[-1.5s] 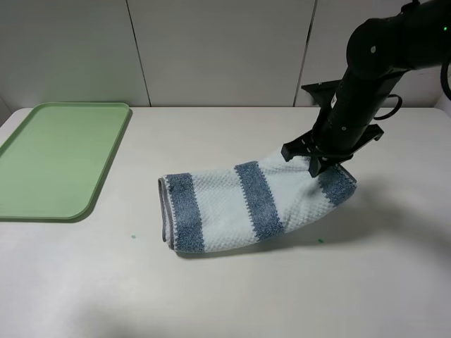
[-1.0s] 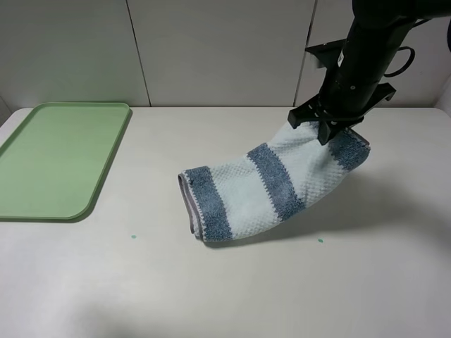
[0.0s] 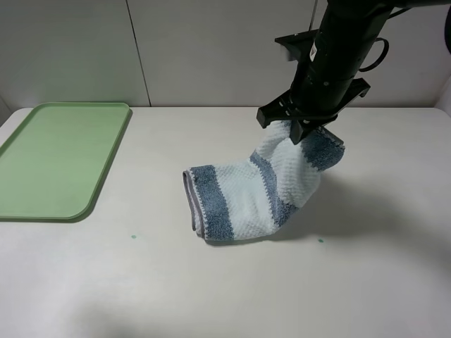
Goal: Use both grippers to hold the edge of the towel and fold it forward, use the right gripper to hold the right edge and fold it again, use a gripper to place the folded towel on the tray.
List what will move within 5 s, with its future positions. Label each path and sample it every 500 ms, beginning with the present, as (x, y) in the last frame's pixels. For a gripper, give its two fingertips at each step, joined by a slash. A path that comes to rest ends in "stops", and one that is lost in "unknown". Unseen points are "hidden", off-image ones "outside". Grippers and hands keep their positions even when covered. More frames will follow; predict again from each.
blue and white striped towel: (258, 186) (246, 191) (234, 196) (228, 199) (227, 199) (226, 198) (226, 196) (224, 196) (218, 196) stops
right gripper: (295, 144)/(300, 141) (269, 154)/(274, 151) (243, 164)/(248, 161) (225, 177)/(230, 173) (216, 189)/(222, 185) (211, 197)/(220, 193) (202, 202)/(226, 195) (180, 197)/(214, 190) (135, 202)/(174, 196) (124, 210)/(147, 203) (137, 219)/(132, 209)

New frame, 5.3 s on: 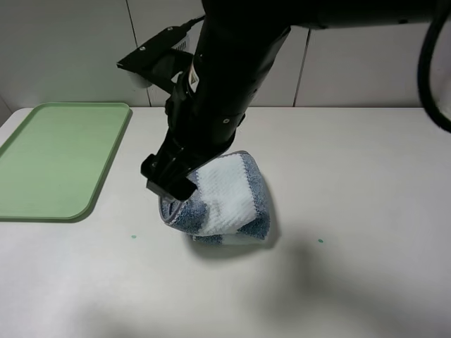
right gripper: (169, 201)/(156, 192) (248, 208)/(241, 197) (317, 227)/(313, 215) (384, 249)/(382, 236) (450, 271)/(450, 257) outside outside outside outside outside outside

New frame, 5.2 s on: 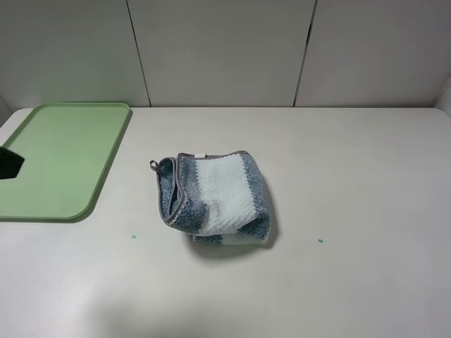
blue and white striped towel: (215, 196) (215, 196) (215, 196) (215, 196) (216, 197) (224, 196) (231, 194) (230, 194) (226, 196) (204, 195) (168, 182)
left gripper: (20, 169)/(0, 194) (113, 165)/(67, 183) (175, 169)/(116, 182) (191, 186)/(136, 196) (208, 201)/(156, 209) (226, 202)/(178, 210) (226, 199)/(196, 205) (216, 200)/(210, 204) (212, 201)/(206, 204) (193, 198)/(186, 200) (160, 182)/(153, 184)

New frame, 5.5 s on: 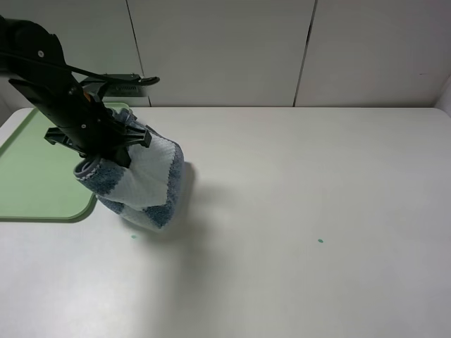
blue and white striped towel: (134, 170) (98, 156) (70, 151) (55, 148) (49, 149) (42, 156) (37, 163) (37, 166) (34, 172) (33, 175) (33, 175)
left gripper: (128, 166)/(121, 168) (95, 149)/(88, 151) (63, 146)/(56, 148) (45, 144)/(38, 146) (43, 146)/(36, 148) (34, 156)/(27, 158) (28, 165)/(12, 168) (30, 167)/(0, 171) (17, 167)/(0, 172) (8, 168)/(0, 173) outside

